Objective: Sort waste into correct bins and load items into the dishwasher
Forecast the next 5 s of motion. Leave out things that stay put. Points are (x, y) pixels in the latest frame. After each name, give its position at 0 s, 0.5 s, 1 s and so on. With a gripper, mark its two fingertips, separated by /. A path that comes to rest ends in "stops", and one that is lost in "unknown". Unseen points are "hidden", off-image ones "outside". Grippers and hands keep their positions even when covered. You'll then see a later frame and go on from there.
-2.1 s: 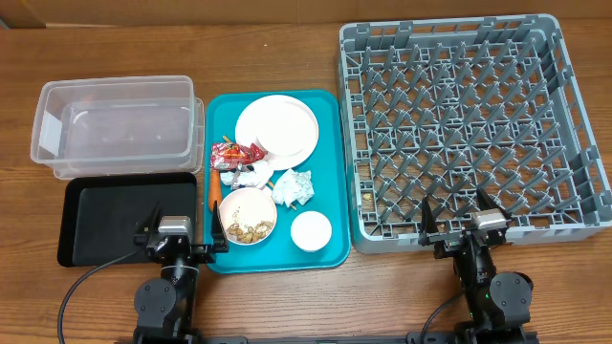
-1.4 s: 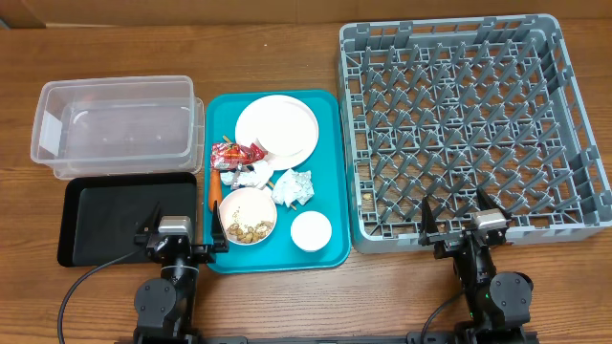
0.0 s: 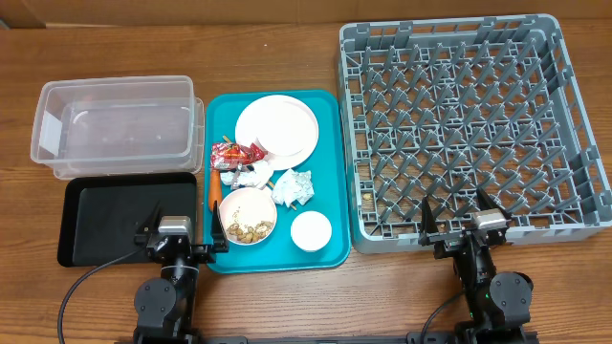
robot's left gripper: (162, 202)/(214, 202) (162, 202)/(214, 202) (163, 202)/(216, 203) (169, 194)/(224, 203) (147, 195)/(210, 206) (183, 168)/(235, 172) (223, 171)/(265, 178) (235, 171)/(235, 171) (249, 155)/(251, 155) (283, 161)/(302, 162) (295, 178)/(317, 181)

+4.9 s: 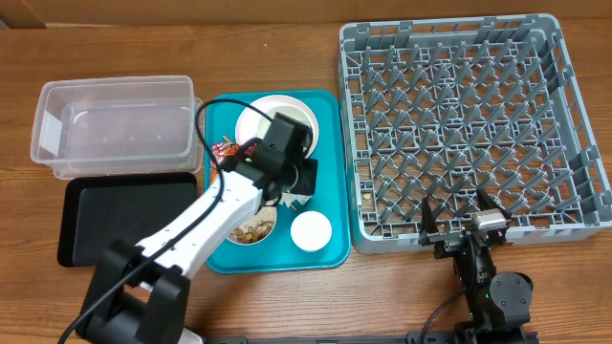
crumpled white paper napkin: (293, 188) (293, 188) (297, 178) hidden hidden hidden hidden (119, 125) (129, 126) (138, 127) (144, 127)
robot's left gripper: (294, 173)/(315, 176) (294, 185)/(311, 187) (309, 165)/(309, 165) (236, 121)/(236, 121) (118, 122)/(118, 122) (112, 111)/(113, 111) (114, 108)/(115, 107) (109, 114)/(109, 114) (102, 113)/(118, 104) (104, 112)/(125, 100) (104, 90)/(129, 77)

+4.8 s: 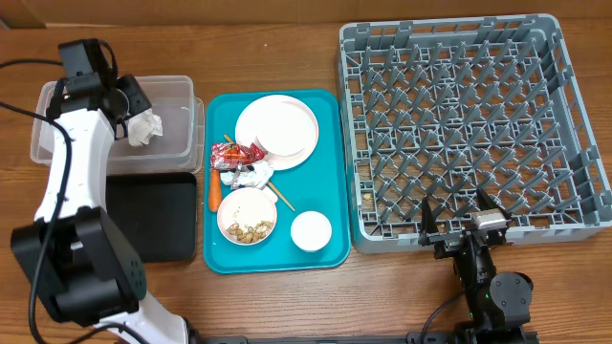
twisted white paper napkin: (249, 176) (249, 176) hidden hidden hidden hidden hidden hidden hidden hidden (247, 126)
robot's left gripper: (116, 106)/(139, 94) (128, 96)/(155, 83) (216, 143)/(242, 139) (243, 175)/(268, 174) (243, 172)/(268, 171) (235, 178)/(269, 177) (238, 181)/(268, 181) (246, 179)/(260, 179) (250, 180)/(250, 180) (254, 155)/(254, 155) (260, 129)/(261, 129)

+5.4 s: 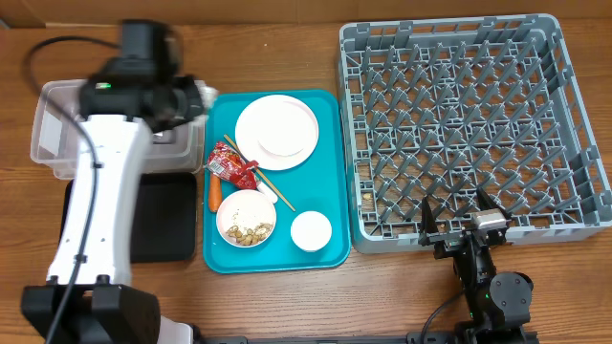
twisted white paper napkin: (201, 97) (102, 120) (102, 139) (109, 144) hidden hidden (109, 144) stops
robot's left gripper: (184, 107)/(184, 106) (82, 121)/(82, 121) (83, 141)/(105, 124) (99, 133)/(119, 116) (179, 135)/(179, 134) (243, 153)/(243, 152) (253, 155)/(253, 155) (264, 172)/(264, 172) (260, 174)/(260, 174) (259, 170)/(259, 170) (245, 170)/(259, 166)

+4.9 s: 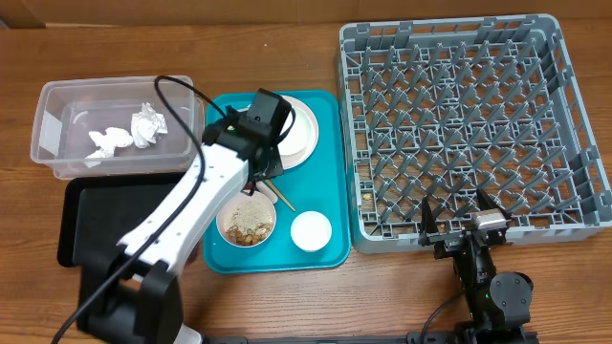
red snack wrapper: (232, 166) (232, 166) (232, 166) (233, 158) (236, 139) (238, 123) hidden (116, 122) (129, 139) (129, 139) hidden
robot's left gripper: (245, 169)/(259, 166) (241, 171)/(259, 168) (242, 171)/(256, 168) (248, 171)/(251, 170) (245, 176)/(245, 176) (233, 104)/(233, 104) (131, 107)/(131, 107) (121, 115)/(124, 113) (126, 127)/(134, 122) (152, 116)/(155, 114) (198, 127)/(202, 125)

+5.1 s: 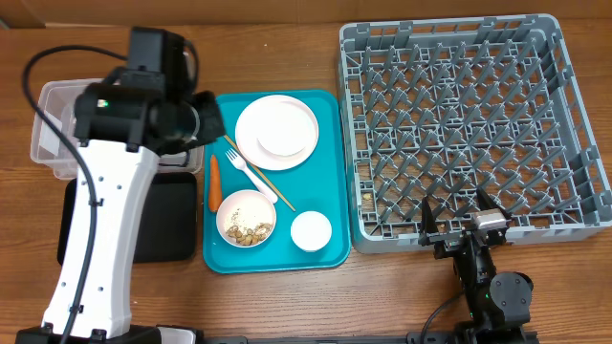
robot's left gripper: (210, 129)/(214, 127) (261, 143)/(268, 143) (300, 164)/(305, 164) (267, 188)/(268, 189) (251, 184)/(251, 184) (231, 181)/(235, 180) (249, 192)/(258, 191) (252, 195)/(268, 193) (256, 203)/(271, 200) (262, 205)/(277, 201) (256, 202)/(271, 196)

